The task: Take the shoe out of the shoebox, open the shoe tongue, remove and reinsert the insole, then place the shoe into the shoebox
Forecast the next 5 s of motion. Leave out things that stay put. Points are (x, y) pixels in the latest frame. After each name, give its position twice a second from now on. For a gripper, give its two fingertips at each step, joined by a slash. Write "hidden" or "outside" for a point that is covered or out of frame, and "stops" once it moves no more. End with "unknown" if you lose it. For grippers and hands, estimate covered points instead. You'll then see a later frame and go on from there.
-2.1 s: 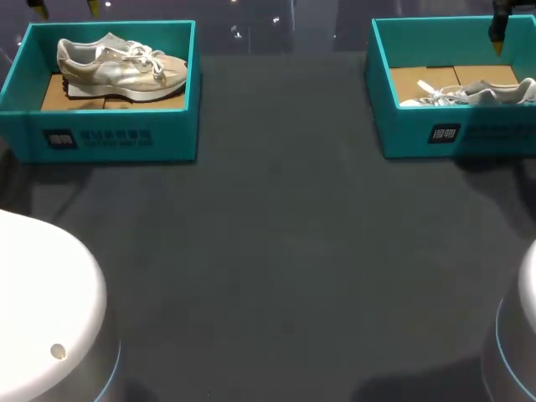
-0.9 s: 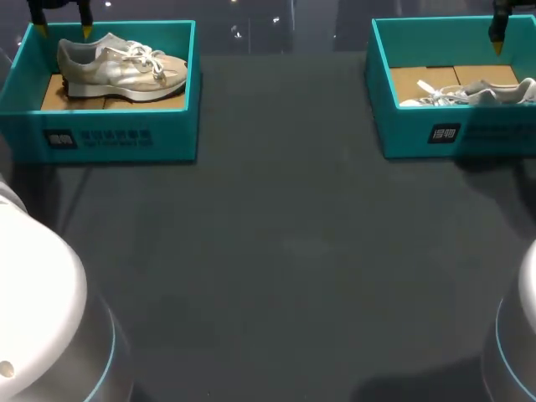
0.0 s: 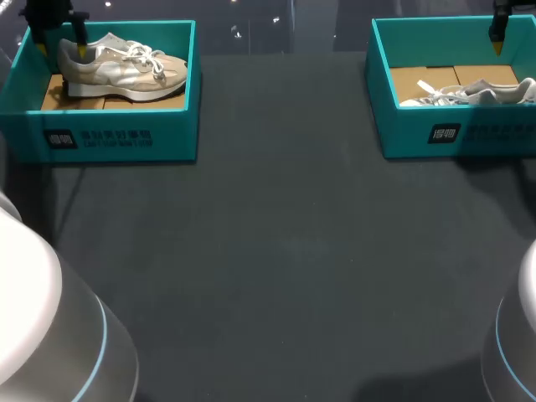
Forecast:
beige and white sneaker: (121, 70) (121, 70) (121, 70) (121, 70) (121, 70) (122, 68) (123, 63) (108, 42) (100, 23) (102, 10) (107, 4)
robot's left gripper: (79, 55)/(49, 54) (80, 64)/(49, 62) (80, 69)/(51, 67) (80, 74)/(54, 72) (79, 73)/(50, 72) (76, 73)/(53, 72) (67, 68)/(59, 68) (53, 48)/(46, 48) (42, 29)/(35, 29) (37, 11)/(29, 11) outside

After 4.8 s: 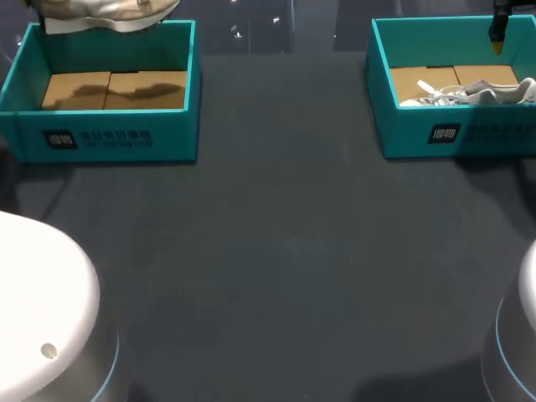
beige and white sneaker: (103, 3) (114, 5) (136, 48) (166, 91) (208, 134) (245, 172) (267, 187) (286, 217) (301, 244) (306, 254) (303, 260)
robot's left gripper: (37, 3)/(28, 3) (45, 6)/(36, 6) (56, 47)/(47, 46) (84, 97)/(74, 96) (124, 139)/(114, 138) (159, 172)/(149, 171) (182, 188)/(172, 187) (193, 217)/(183, 216) (216, 230)/(207, 229) (224, 242)/(215, 241) (223, 250)/(214, 249)

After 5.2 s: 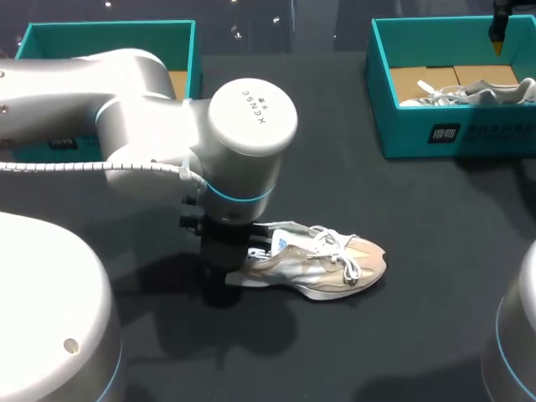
robot's left gripper: (221, 252)/(212, 252) (217, 257)/(208, 257) (216, 261)/(207, 260) (221, 262)/(205, 262) (247, 253)/(200, 257) (223, 228)/(175, 248) (194, 217)/(150, 247) (184, 208)/(147, 245) (175, 216)/(150, 254) (164, 228)/(144, 266) (161, 226)/(141, 263)

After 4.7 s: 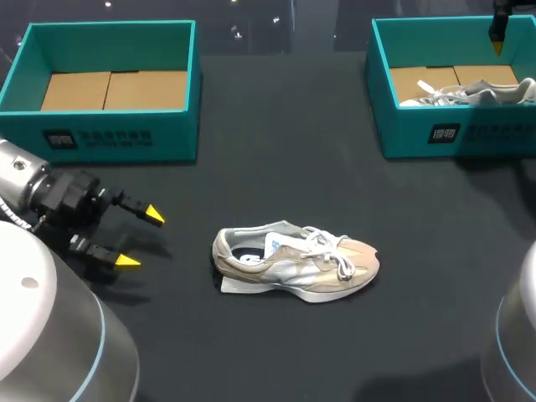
robot's left gripper: (161, 228)/(140, 266) (158, 226)/(140, 262) (159, 232)/(145, 271) (166, 236)/(155, 275) (171, 238)/(162, 277) (182, 241)/(174, 279) (197, 242)/(191, 281) (208, 245)/(205, 284) (219, 246)/(217, 285) (227, 243)/(225, 282) (234, 244)/(230, 283)

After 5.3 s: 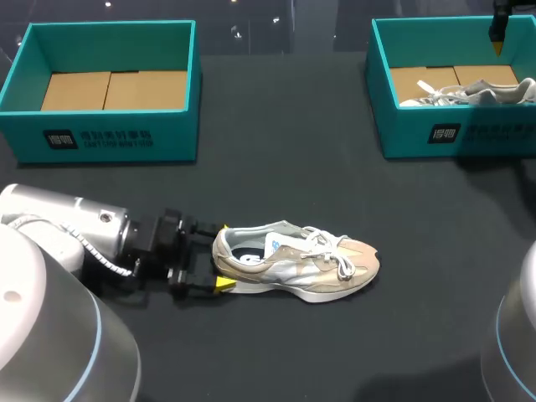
robot's left gripper: (239, 244)/(235, 283) (248, 247)/(244, 285) (253, 249)/(250, 283) stops
robot's right gripper: (497, 55)/outside (497, 55)/outside (497, 55)/outside (497, 55)/outside (497, 55)/outside (497, 55)/outside (469, 57)/(518, 54) (402, 96)/(454, 96) (338, 132)/(391, 130) (320, 142)/(372, 139) (310, 154)/(362, 149)

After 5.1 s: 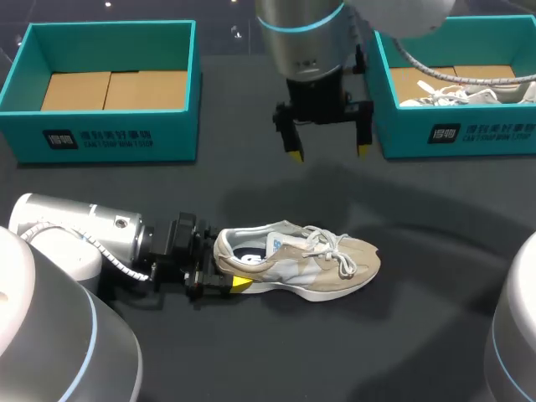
robot's right gripper: (301, 161)/(353, 157) (273, 190)/(324, 187) (269, 199)/(321, 194) (250, 216)/(299, 208) (244, 238)/(291, 226) (249, 247)/(294, 232) (259, 250)/(300, 235) (268, 255)/(307, 240) (280, 251)/(305, 243) (282, 246)/(303, 240) (286, 242)/(308, 235)

